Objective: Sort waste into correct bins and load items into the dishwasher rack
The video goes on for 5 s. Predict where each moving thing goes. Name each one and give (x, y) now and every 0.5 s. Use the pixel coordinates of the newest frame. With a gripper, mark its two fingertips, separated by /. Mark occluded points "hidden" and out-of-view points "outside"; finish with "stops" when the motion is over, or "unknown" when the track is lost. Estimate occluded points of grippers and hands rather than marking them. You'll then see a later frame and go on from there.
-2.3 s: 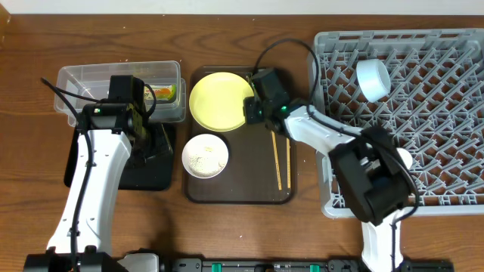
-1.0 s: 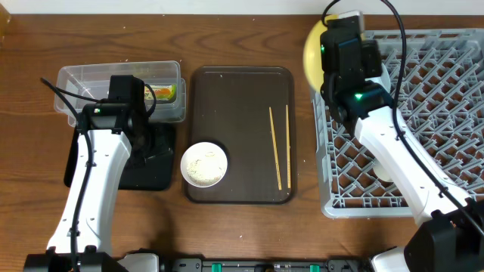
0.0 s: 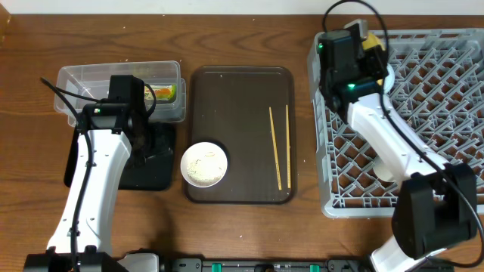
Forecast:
yellow plate: (366, 65) (351, 78) (350, 81) (350, 81) (349, 81) (349, 81) (349, 81) hidden (349, 81) stops
wooden chopstick: (288, 147) (288, 147) (288, 147) (288, 147) (288, 147) (287, 147) (288, 139) (318, 123) (337, 128) hidden hidden
robot's right gripper: (385, 55)/(385, 55) (357, 66)/(374, 59) (329, 76)/(351, 70) (289, 125)/(297, 122) (283, 145)/(292, 144) (285, 152)/(287, 152) (290, 154)/(290, 154) (327, 116)/(327, 116) (339, 138)/(339, 138) (335, 139)/(341, 138) (322, 112)/(335, 112)

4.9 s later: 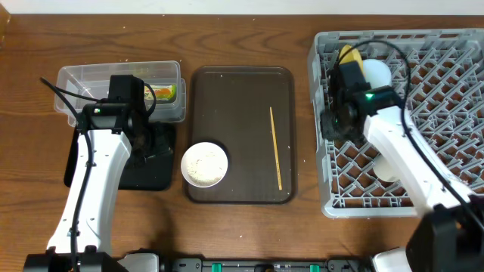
wooden chopstick: (275, 148) (275, 148) (276, 148) (282, 147) (306, 142) (330, 138) (336, 140) stops
robot's left gripper: (144, 155)/(166, 148) (144, 155)/(166, 147) (144, 154)/(166, 147) (145, 154)/(166, 147) (145, 154)/(166, 147) (144, 154)/(166, 147) (144, 154)/(166, 147) (144, 154)/(166, 147) (158, 149)/(179, 143) (192, 154)/(214, 152) (218, 161)/(238, 160)
robot's right gripper: (329, 125)/(340, 124) (282, 129)/(295, 126) (271, 153)/(280, 151) (279, 153)/(279, 153) (300, 133)/(300, 133) (335, 137)/(335, 137) (337, 141)/(337, 141) (331, 138)/(340, 137) (350, 132)/(361, 133) (370, 139)/(392, 145) (368, 140)/(390, 146)

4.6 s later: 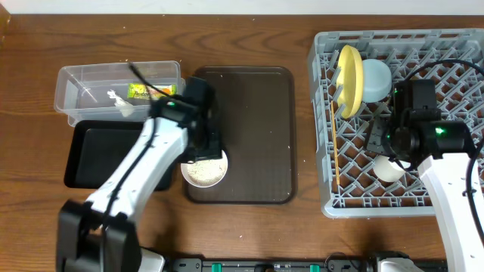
white bowl: (204, 164) (204, 164) (206, 165) (206, 161) (174, 143) (159, 136) (148, 132) (137, 128) (135, 130) (135, 131) (140, 129)
white rice: (203, 166) (204, 166) (206, 167) (206, 163) (174, 146) (160, 146) (150, 151) (141, 155) stops
robot's left gripper: (198, 156)/(220, 154) (221, 164)/(240, 163) (230, 166)/(232, 166) (229, 160)/(230, 160) (196, 131)/(196, 131) (160, 128)/(160, 127) (136, 121)/(136, 121) (123, 119)/(122, 119) stops

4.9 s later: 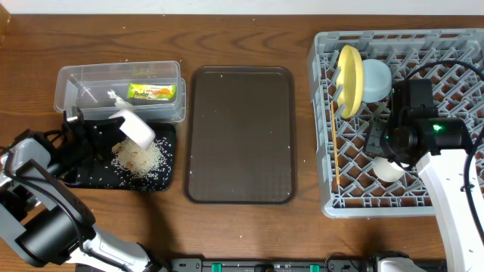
white bowl: (135, 128) (159, 132) (184, 136) (216, 138) (232, 146) (235, 146) (234, 145) (235, 145) (244, 143) (288, 136) (354, 125)
robot's left gripper: (123, 120)/(123, 119) (131, 120)/(131, 119) (189, 129)/(190, 129) (242, 137)/(243, 137) (250, 150)/(252, 150) (244, 150)/(253, 151) (181, 147)/(196, 143) (138, 155)/(157, 144) stops
robot's right gripper: (369, 142)/(390, 148) (369, 142)/(390, 148) (369, 142)/(390, 148) (369, 142)/(390, 148) (369, 142)/(390, 148) (359, 133)/(382, 139) (293, 120)/(316, 117) (257, 140)/(273, 137) (257, 146)/(257, 146) (317, 134)/(317, 134) (391, 141)/(391, 141)

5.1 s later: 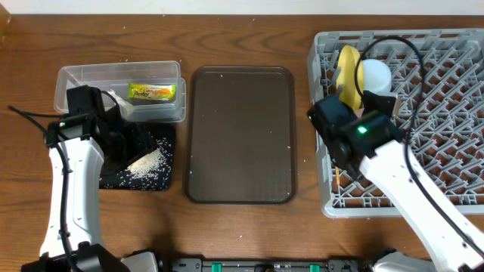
white bowl: (371, 121) (385, 134) (382, 138) (380, 138) (389, 139) (381, 140) (372, 141) (372, 142) (388, 137) (407, 121) (410, 111)
robot's right gripper: (396, 138)/(396, 138) (400, 135)/(400, 135) (396, 139)/(396, 139) (396, 142)/(396, 142) (403, 140)/(403, 140) (398, 138)/(398, 138) (379, 145)/(387, 144) (385, 144)/(385, 144) (400, 147)/(400, 147) (424, 120)/(424, 120) (427, 112)/(427, 112)

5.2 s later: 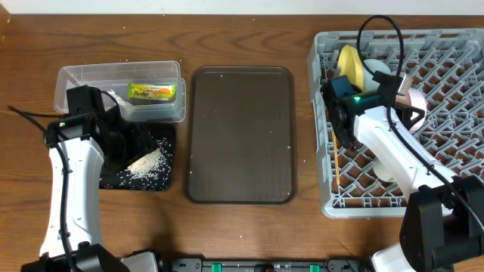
white bowl: (409, 110) (401, 118) (387, 118) (391, 117) (393, 121) (397, 121) (394, 123) (387, 124) (379, 127) (372, 128) hidden
robot's right gripper: (422, 114)/(422, 114) (416, 119)/(416, 119) (399, 117)/(399, 117) (406, 111)/(406, 111) (407, 118)/(407, 118) (411, 117)/(411, 117) (405, 120)/(408, 119) (396, 123)/(403, 120) (375, 125)/(393, 120) (369, 126)/(394, 124) (355, 126)/(386, 128)

